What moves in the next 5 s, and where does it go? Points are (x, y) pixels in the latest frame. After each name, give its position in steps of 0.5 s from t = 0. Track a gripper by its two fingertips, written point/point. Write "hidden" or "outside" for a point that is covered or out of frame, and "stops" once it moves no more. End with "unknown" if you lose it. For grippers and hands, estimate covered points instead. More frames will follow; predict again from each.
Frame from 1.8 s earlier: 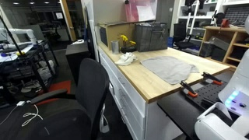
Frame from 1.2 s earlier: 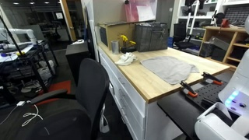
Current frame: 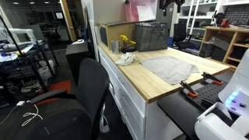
gripper: (178, 13)/(165, 16) (170, 23)/(158, 26) (166, 37)/(156, 40) (162, 37)/(152, 40) (158, 42)/(148, 45) (152, 51)/(142, 53) (148, 55)/(139, 56) (147, 58)/(138, 59) (147, 59)/(139, 60) (145, 61)/(143, 61) (142, 60)/(142, 60)

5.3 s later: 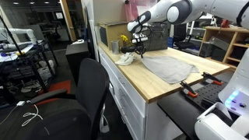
grey cloth: (170, 68) (170, 68) (171, 68) (172, 68) (173, 69) (174, 69) (176, 70) (178, 70) stops
gripper: (142, 58)/(142, 58) (144, 55)/(144, 55) (149, 51)/(149, 51) (156, 52)/(156, 52) (164, 54)/(164, 54) (168, 56)/(168, 56) (178, 58)/(178, 58) (187, 60)/(186, 60) (194, 62)/(193, 62) (199, 64)/(195, 64) (195, 60)/(184, 61)

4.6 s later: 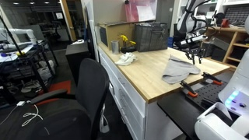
grey cloth: (179, 70) (179, 70) (179, 70) (179, 70) (179, 70) (179, 70) (178, 70) (165, 69) (160, 69) (157, 70) (157, 70)
gripper: (200, 63)/(194, 64) (191, 59)/(179, 60) (171, 60)/(159, 59) (168, 67)/(156, 68) (170, 75)/(159, 76) (167, 77)/(162, 77) (161, 74)/(161, 74) (147, 64)/(147, 64) (141, 58)/(138, 58) (146, 55)/(138, 56) (145, 55)/(136, 57)

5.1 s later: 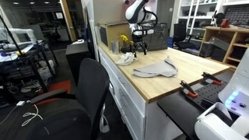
gripper: (145, 55)/(136, 57) (148, 56)/(138, 59) (147, 57)/(138, 59) (144, 57)/(134, 59) (143, 66)/(133, 67) (143, 68)/(133, 70) (142, 69)/(132, 72) (140, 71)/(132, 74) (138, 73)/(134, 74) (136, 73)/(136, 73) (141, 66)/(141, 66)

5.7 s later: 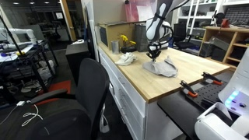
grey cloth: (161, 68) (163, 68) (164, 67) (165, 66) (166, 66) (166, 66) (166, 66) (166, 66) (167, 66) (168, 67) (168, 68)
gripper: (154, 61)/(154, 61) (161, 60)/(160, 60) (167, 58)/(166, 59) (173, 56)/(172, 56) (172, 54)/(172, 54) (173, 53)/(169, 56) (167, 58)/(158, 61) (158, 66)/(149, 67) (159, 67)/(156, 67) (165, 68)/(165, 68) (166, 66)/(165, 66)

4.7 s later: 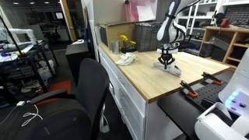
gripper: (166, 68)/(165, 68) (167, 66)/(167, 66) (173, 68)/(173, 68) (179, 68)/(179, 68) (178, 68)/(178, 68) (170, 69)/(169, 69) (176, 69)/(169, 69) (182, 68)/(169, 68) (180, 71)/(171, 71) (177, 73)/(175, 73) (177, 72)/(176, 71)

